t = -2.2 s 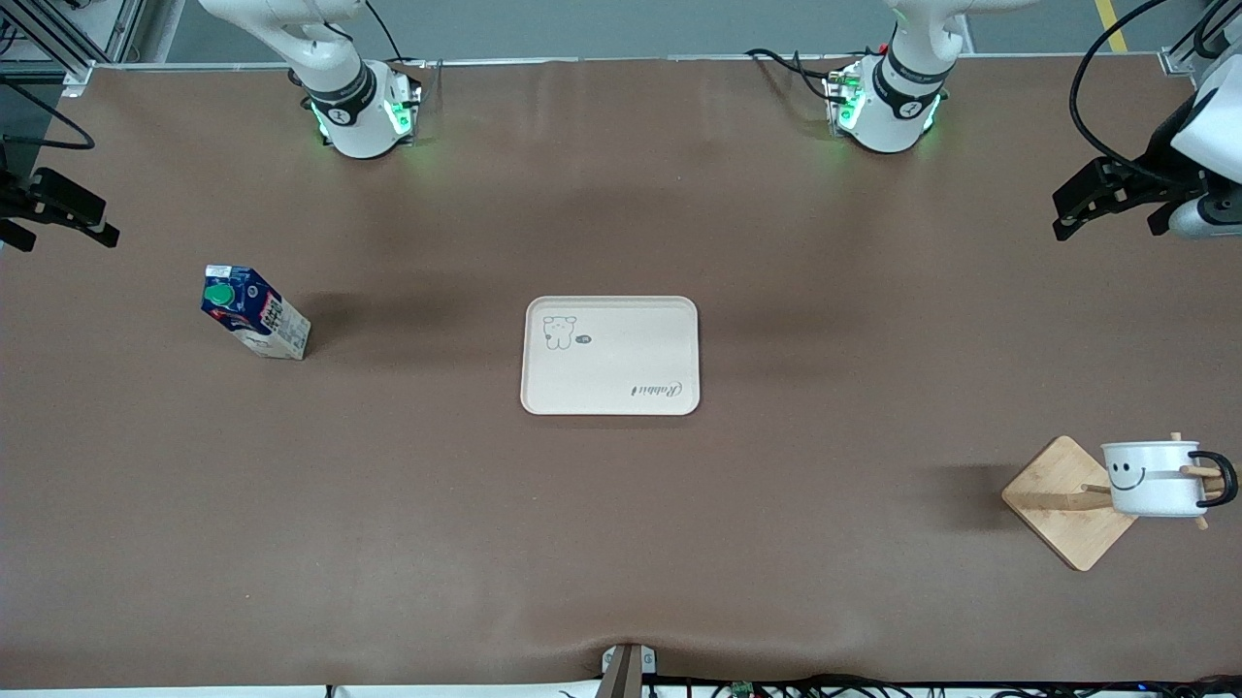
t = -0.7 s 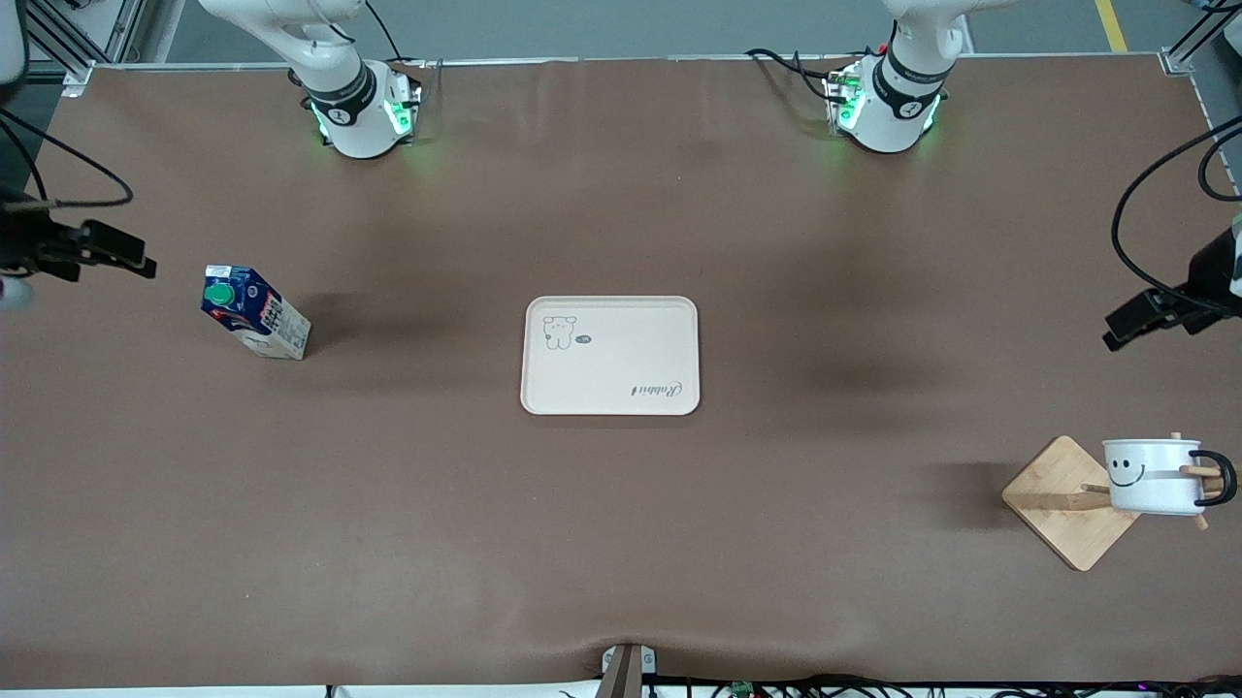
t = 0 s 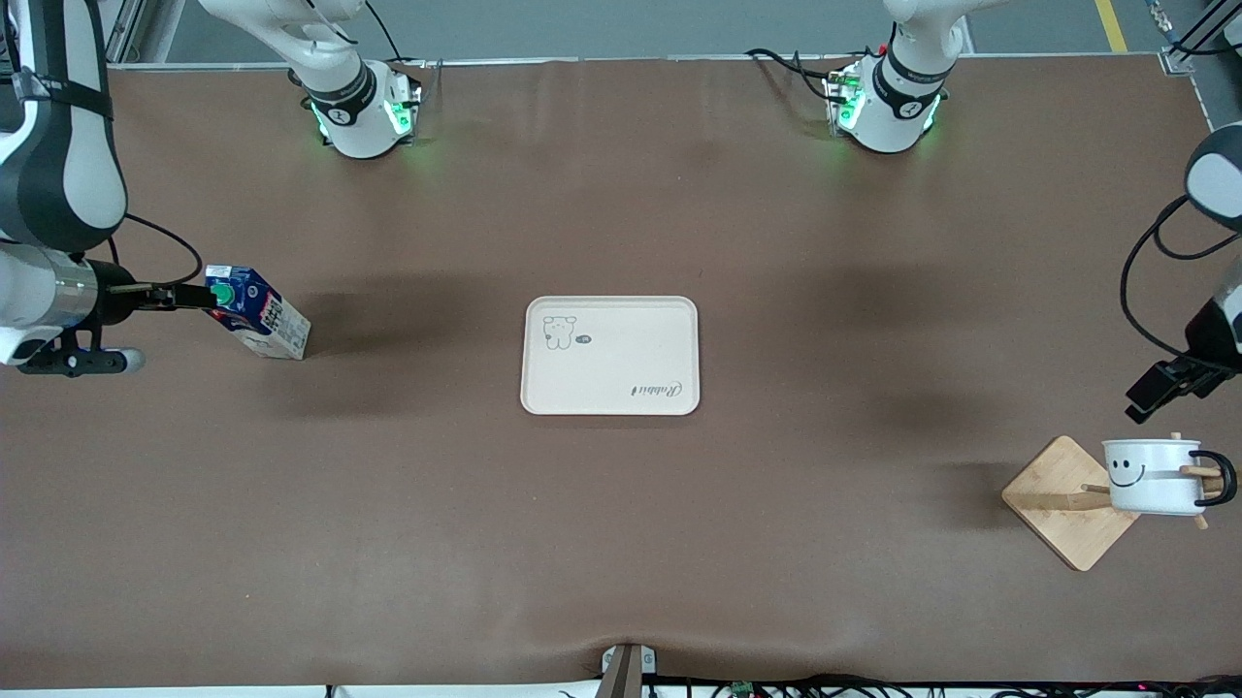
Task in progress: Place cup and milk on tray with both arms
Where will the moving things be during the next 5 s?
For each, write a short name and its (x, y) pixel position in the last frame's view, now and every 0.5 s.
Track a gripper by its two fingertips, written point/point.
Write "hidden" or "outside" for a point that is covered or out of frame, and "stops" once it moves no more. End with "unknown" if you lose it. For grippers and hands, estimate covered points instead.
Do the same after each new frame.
blue and white milk carton: (256, 312) (256, 312) (256, 312) (256, 312) (256, 312) (256, 312) (245, 316) (233, 320) (219, 327) (195, 350) (211, 358)
white smiley mug: (1162, 479) (1162, 479) (1164, 479) (1170, 479) (1157, 487) (1140, 489) (1007, 441) (873, 392) (741, 344) (693, 309) (681, 307)
robot's left gripper: (1136, 420)/(1193, 396) (1104, 450)/(1144, 431) (1103, 466)/(1129, 453) (1115, 469)/(1121, 466) (1102, 476)/(1107, 474) (1082, 475)/(1087, 473) (1001, 431)/(1006, 430) (863, 380)/(867, 377) (707, 325)/(712, 323) (659, 289)/(664, 288) (654, 305)/(659, 305)
robot's right gripper: (150, 302)/(211, 301) (178, 303)/(235, 302) (190, 297)/(245, 298) (196, 290)/(250, 293) (201, 286)/(255, 290) (207, 284)/(260, 288) (216, 287)/(258, 289) (213, 289)/(250, 292) (176, 297)/(217, 300) (141, 316)/(185, 319) (164, 325)/(208, 331)

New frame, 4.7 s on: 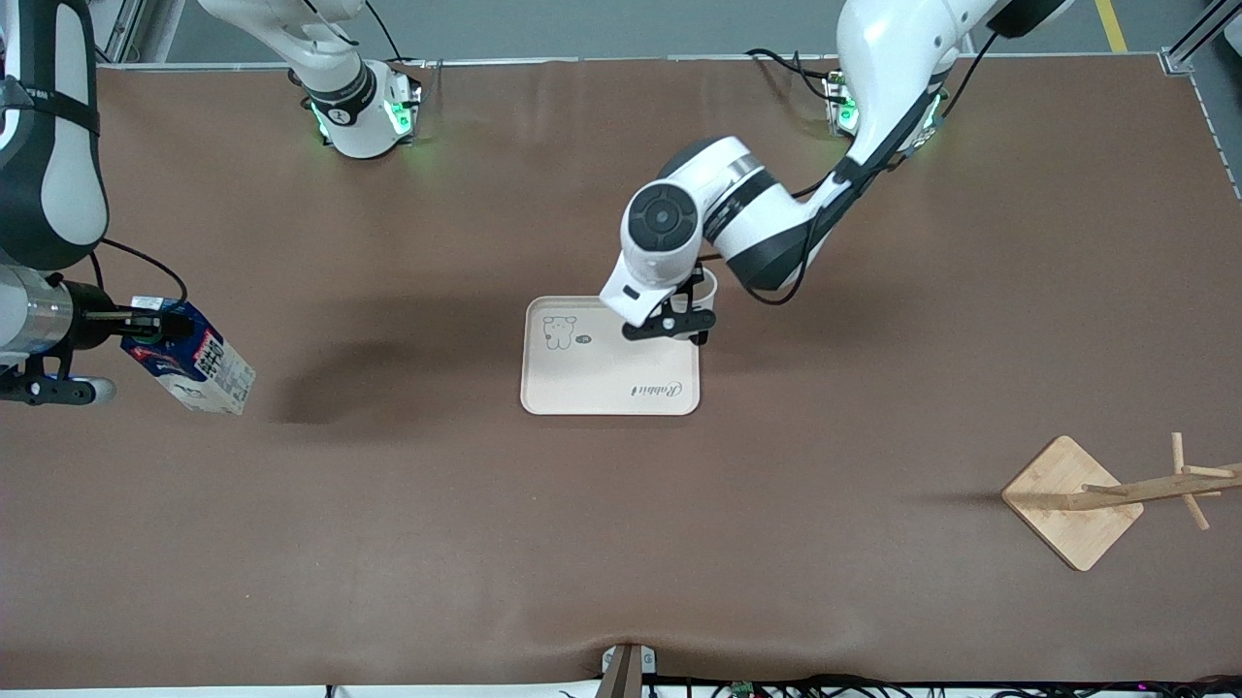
blue and white milk carton: (190, 357) (221, 358) (241, 356) (251, 351) (291, 343) (371, 332) (460, 333) (549, 333) stops
robot's left gripper: (653, 291)/(658, 290) (655, 310)/(659, 309) (642, 308)/(646, 307) (635, 301)/(641, 300) (618, 307)/(656, 303) (656, 310)/(716, 299) (813, 320)/(882, 296) (996, 308)/(1075, 283) (1051, 267)/(1138, 248) (1075, 229)/(1169, 216) (1064, 213)/(1158, 204)
robot's right gripper: (144, 324)/(189, 327) (179, 325)/(224, 331) (199, 322)/(242, 328) (208, 316)/(250, 323) (241, 309)/(283, 318) (333, 292)/(374, 304) (432, 295)/(472, 307) (536, 298)/(575, 306) (544, 308)/(584, 311) (541, 306)/(580, 308) (536, 299)/(575, 302)

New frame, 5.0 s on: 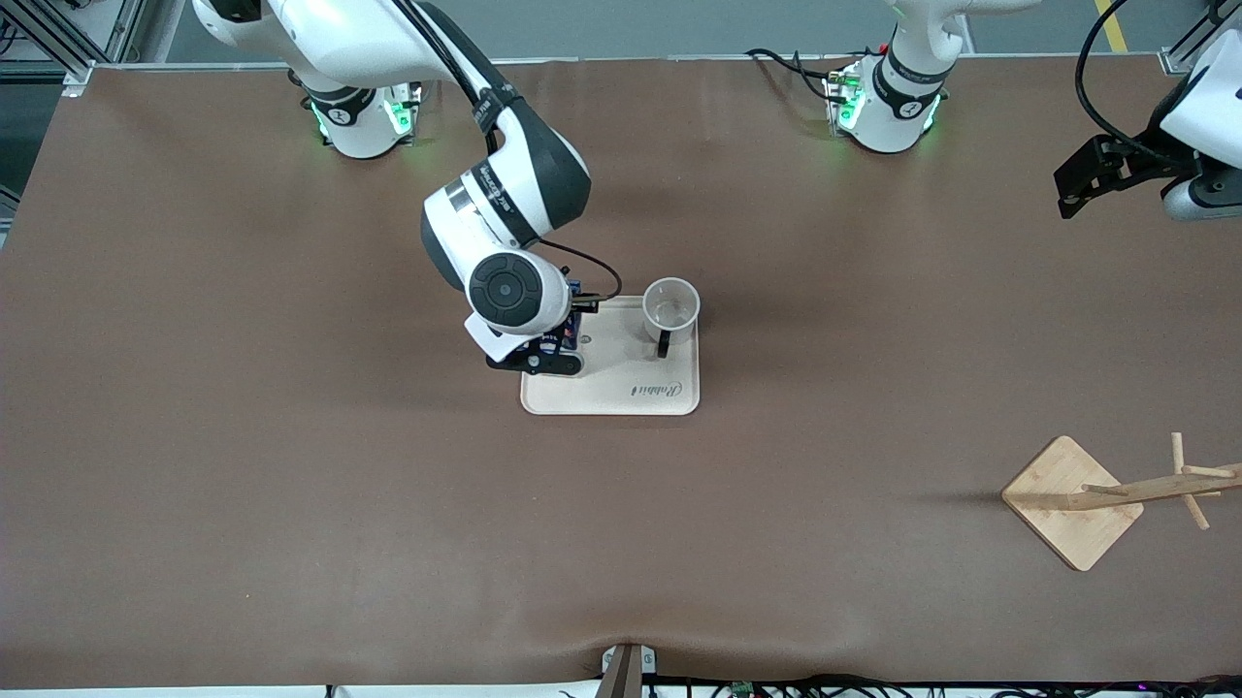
robot's left gripper: (1063, 213)/(1157, 204) (1060, 212)/(1150, 206) (1062, 215)/(1153, 208) (1059, 216)/(1149, 209) (1054, 216)/(1143, 210) (1054, 216)/(1144, 210) (1052, 216)/(1141, 211) stops
robot's right gripper: (537, 299)/(576, 302) (541, 299)/(587, 302) (533, 305)/(589, 309) (534, 307)/(591, 311) (531, 304)/(590, 308) (493, 298)/(557, 303) (432, 311)/(498, 319) (318, 333)/(383, 350) (178, 332)/(248, 340) (89, 301)/(168, 301) (93, 255)/(172, 246)

